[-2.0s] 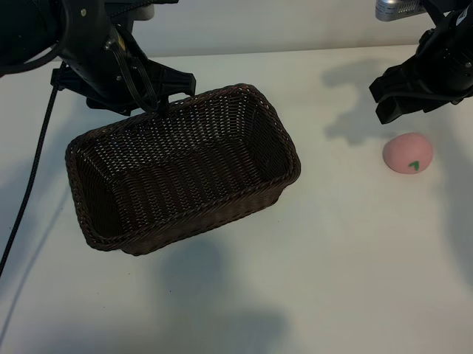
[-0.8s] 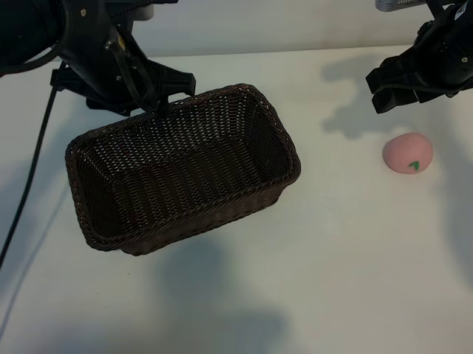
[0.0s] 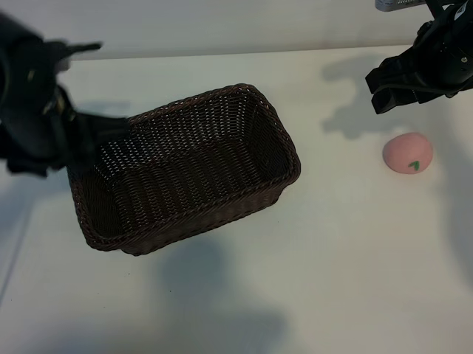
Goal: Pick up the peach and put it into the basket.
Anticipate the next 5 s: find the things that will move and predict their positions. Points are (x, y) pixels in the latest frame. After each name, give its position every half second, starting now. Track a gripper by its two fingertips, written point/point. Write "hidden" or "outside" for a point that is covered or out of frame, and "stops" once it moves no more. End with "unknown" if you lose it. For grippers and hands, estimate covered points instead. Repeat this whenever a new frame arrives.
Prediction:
dark brown wicker basket: (183, 169) (183, 169) (183, 169) (184, 169) (190, 167) (201, 163) (205, 158) (208, 149) (214, 95) (242, 115) (255, 126)
left gripper: (44, 176)/(89, 169) (52, 206)/(96, 192) (64, 215)/(106, 200) (80, 219)/(113, 206) (86, 212)/(101, 207) (97, 208)/(110, 204) (96, 195)/(109, 192) (87, 181)/(99, 179) (92, 114)/(105, 112) (129, 125)/(141, 124) (147, 134)/(159, 132)

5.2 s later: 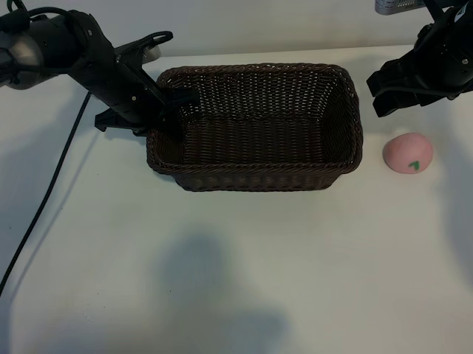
left gripper: (149, 136)/(161, 134) (146, 133)/(176, 129) (116, 115)/(160, 112) outside outside outside outside outside outside outside outside
right gripper: (379, 117)/(422, 106) (379, 117)/(422, 106) (379, 117)/(422, 106) (379, 117)/(422, 107) (380, 118)/(423, 108) (381, 122)/(424, 111) (384, 124)/(427, 112) (385, 119)/(428, 108) (388, 119)/(431, 110) (396, 133)/(436, 125) (397, 143)/(433, 137)

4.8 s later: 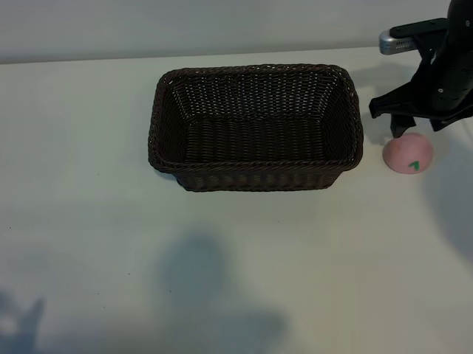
pink peach with green leaf: (408, 153) (408, 154) (414, 131) (424, 91) (395, 68) (308, 77) (275, 112) (272, 144) stops
right gripper: (396, 138)/(435, 131) (397, 151)/(429, 146) (407, 133)/(429, 130) (425, 91)/(434, 90) (397, 67)/(403, 66) (311, 77)/(317, 76) (276, 111)/(283, 110) (270, 139)/(282, 136) (258, 124)/(290, 115) (281, 59)/(317, 49) outside

